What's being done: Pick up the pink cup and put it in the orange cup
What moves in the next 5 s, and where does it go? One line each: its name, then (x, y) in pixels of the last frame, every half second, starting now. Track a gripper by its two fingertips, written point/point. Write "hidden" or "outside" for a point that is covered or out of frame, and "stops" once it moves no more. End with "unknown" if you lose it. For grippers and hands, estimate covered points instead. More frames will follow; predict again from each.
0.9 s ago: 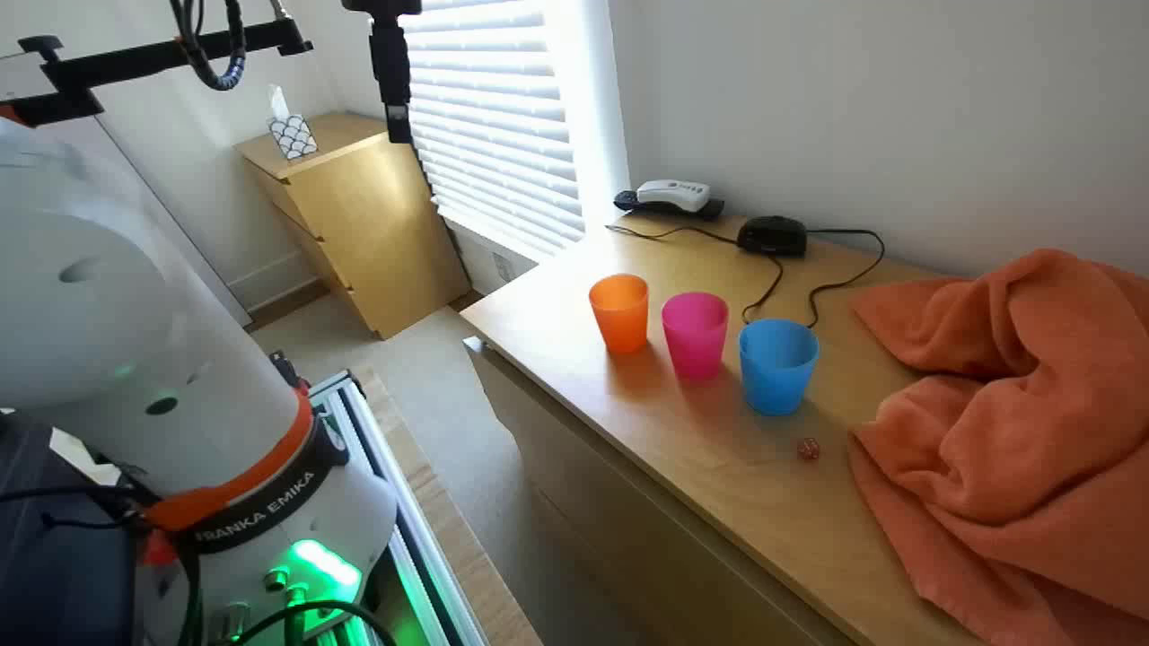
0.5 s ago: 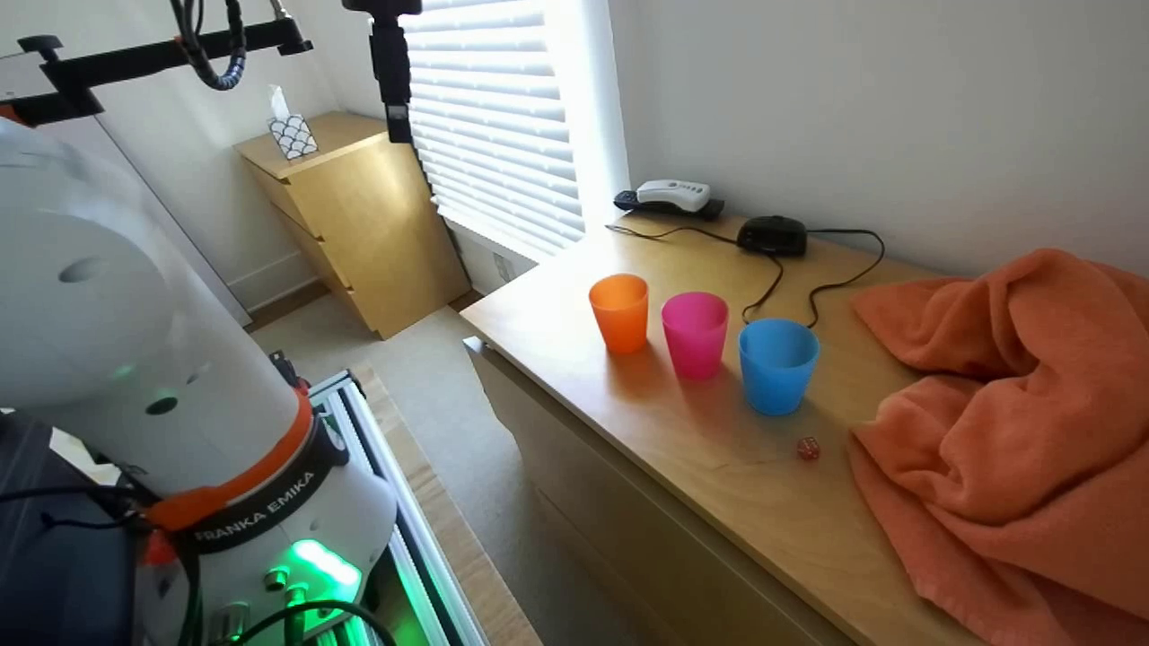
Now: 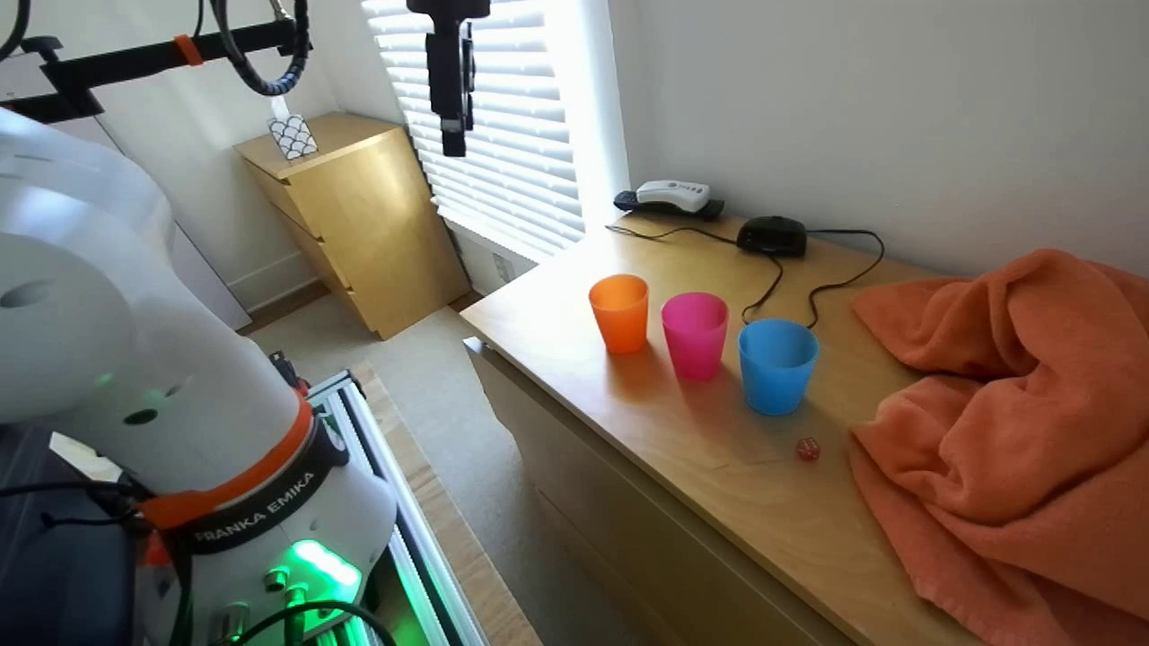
pink cup: (695, 334) (695, 334) (695, 334) (695, 334) (695, 334) (695, 334) (695, 334) (697, 334) (687, 312) (667, 272) (631, 247)
black robot gripper: (454, 154)/(469, 129) (547, 210)/(571, 161) (571, 224)/(603, 176) (603, 245)/(630, 205) (646, 274)/(656, 246) (674, 295)/(679, 276) (688, 307)/(699, 291) (698, 308)/(706, 298) (690, 284)/(694, 279) (669, 242)/(673, 237) (633, 215)/(637, 210)

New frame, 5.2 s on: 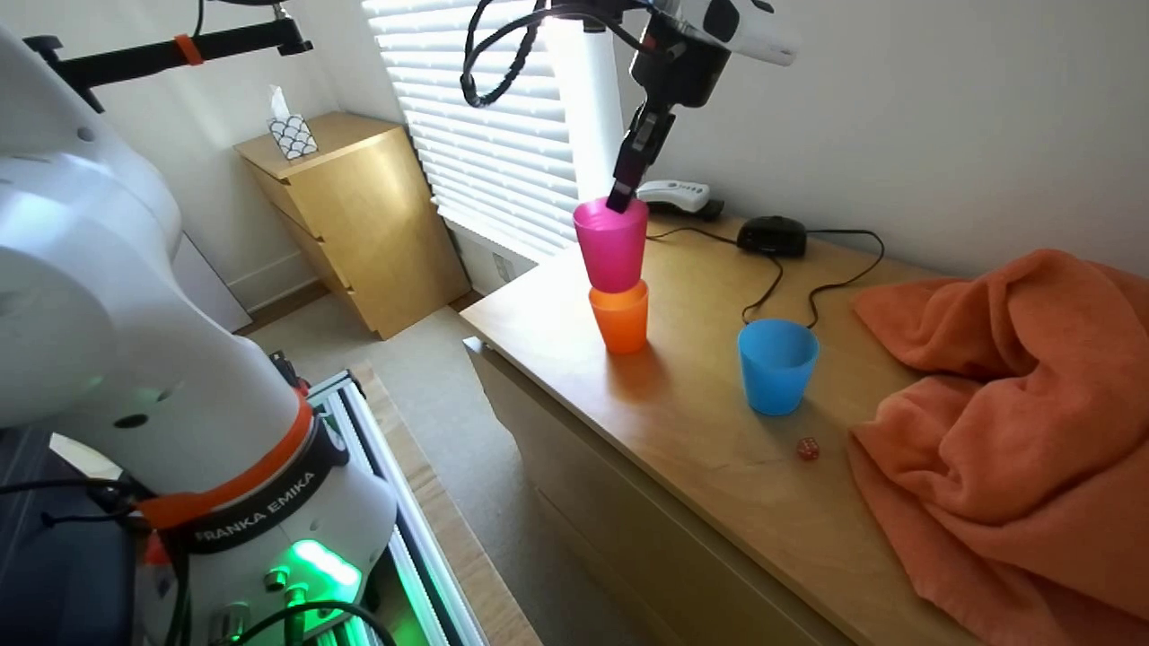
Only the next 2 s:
pink cup: (612, 242) (595, 254) (608, 258) (616, 274) (621, 294)
black robot gripper: (614, 210)/(618, 205) (599, 223)/(602, 218) (610, 229)/(614, 224) (615, 238)/(624, 228) (615, 246)/(632, 230)

